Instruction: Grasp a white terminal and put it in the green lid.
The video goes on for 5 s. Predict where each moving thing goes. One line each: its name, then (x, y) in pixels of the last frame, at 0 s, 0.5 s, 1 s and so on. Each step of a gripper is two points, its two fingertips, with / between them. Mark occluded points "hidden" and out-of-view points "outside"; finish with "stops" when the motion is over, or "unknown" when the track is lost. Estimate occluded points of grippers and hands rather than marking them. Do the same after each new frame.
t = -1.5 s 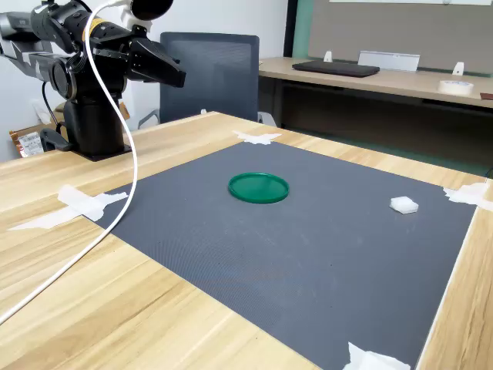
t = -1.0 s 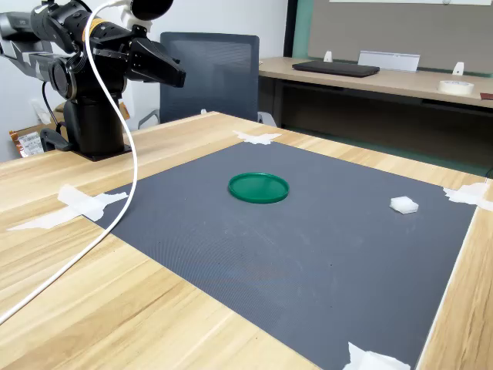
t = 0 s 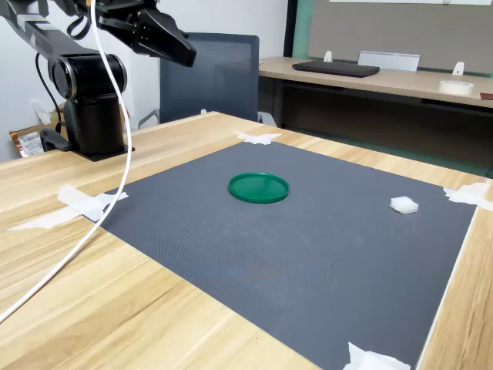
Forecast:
white terminal block: (404, 205) (404, 205) (404, 205) (404, 205) (404, 205) (404, 205) (404, 205) (404, 205) (404, 205) (404, 205) (413, 173)
black robot gripper: (192, 60)/(193, 57) (225, 64)/(226, 61) (258, 67)/(258, 65) (299, 72)/(293, 70) (350, 78)/(331, 77) (387, 108)/(364, 102) (417, 149)/(390, 138) (414, 191)/(388, 176) (411, 213)/(387, 195) (411, 213)/(393, 201) (421, 181)/(404, 172)

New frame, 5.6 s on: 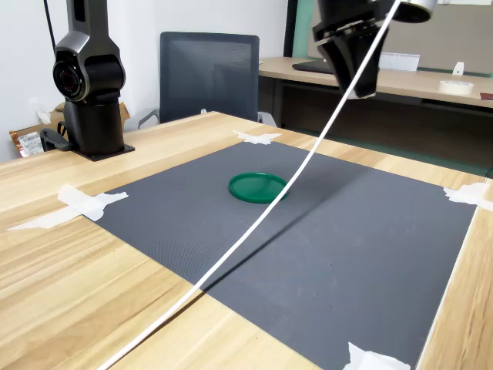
white terminal block: (360, 92) (322, 114) (283, 135) (268, 156) (284, 174) stops
black robot gripper: (365, 95)/(353, 92) (326, 117)/(315, 114) (287, 139)/(278, 136) (264, 151)/(255, 147) (268, 146)/(257, 143) (274, 138)/(266, 135) (281, 130)/(274, 127) (284, 127)/(279, 124) (287, 127)/(283, 125) (297, 127)/(273, 121) (303, 142)/(278, 135)

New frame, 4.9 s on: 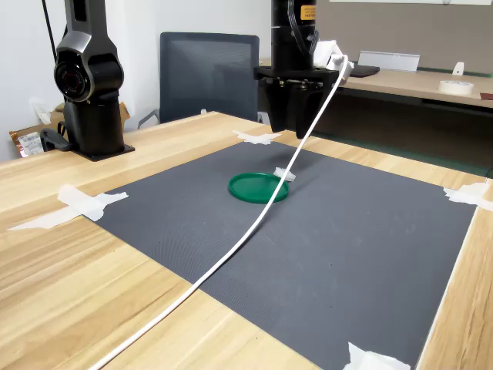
white terminal block: (284, 174) (284, 174) (284, 174) (284, 174) (284, 174) (284, 174) (283, 173) (282, 155) (276, 129) (255, 129) (247, 145)
black robot gripper: (303, 138)/(278, 131) (302, 156)/(279, 148) (300, 160)/(277, 151) (296, 169)/(272, 160) (295, 177)/(272, 167) (293, 182)/(270, 171) (290, 180)/(274, 172) (288, 160)/(274, 154) (282, 133)/(268, 129) (261, 134)/(247, 129) (252, 150)/(239, 144)

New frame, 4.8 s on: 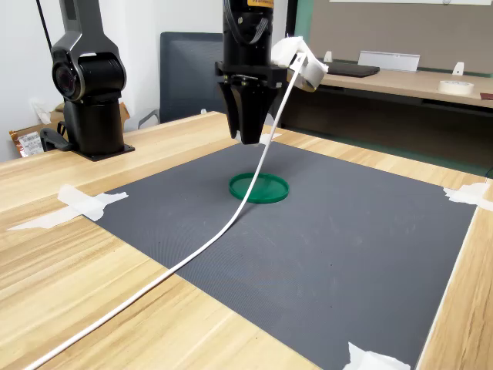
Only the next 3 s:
white terminal block: (245, 137) (249, 156) (248, 173) (246, 180) stops
black robot gripper: (250, 143)/(237, 137) (255, 162)/(242, 155) (261, 171)/(245, 163) (278, 143)/(267, 134) outside outside (156, 47)/(170, 32)

